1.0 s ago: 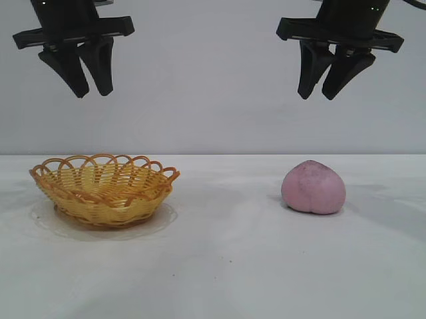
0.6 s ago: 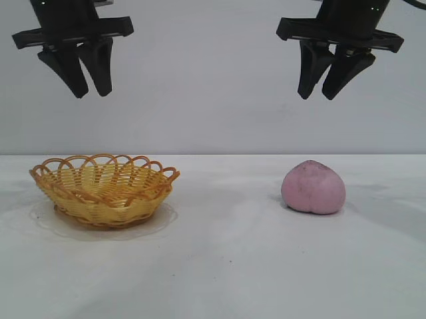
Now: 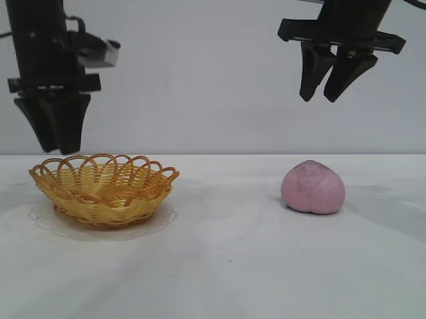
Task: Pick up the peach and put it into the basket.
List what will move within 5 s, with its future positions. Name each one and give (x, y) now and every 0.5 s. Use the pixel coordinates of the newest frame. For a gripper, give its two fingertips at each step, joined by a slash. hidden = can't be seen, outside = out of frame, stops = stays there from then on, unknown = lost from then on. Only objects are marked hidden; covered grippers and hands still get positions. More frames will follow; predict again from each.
yellow wicker basket: (104, 191) (119, 191) (178, 155) (186, 193) (182, 205) stops
pink peach: (313, 189) (313, 189) (313, 189) (313, 189) (313, 189) (313, 189) (313, 189) (313, 189) (313, 189) (313, 189) (293, 164)
left gripper: (51, 151)/(69, 154) (76, 186)/(85, 188) (111, 159)/(120, 148) (104, 209)/(116, 193) (77, 204)/(117, 178) (51, 178)/(112, 144) outside outside outside outside outside
right gripper: (306, 100)/(331, 100) (308, 102)/(334, 103) (311, 103)/(336, 104) (311, 98)/(335, 100) (311, 98)/(335, 100) (311, 98)/(335, 100) (312, 101)/(337, 103) (316, 110)/(343, 112) (320, 124)/(348, 126) (313, 155)/(342, 159) (288, 150)/(310, 152)

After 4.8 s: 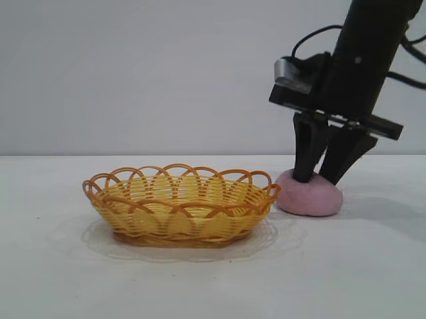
pink peach: (309, 193) (260, 108) (210, 162) (184, 195) (188, 193) stops
right gripper: (302, 180)/(328, 184) (260, 93)/(273, 89) (210, 150)/(225, 146) (182, 172)/(214, 175) (312, 136)/(349, 140) outside outside outside outside outside outside

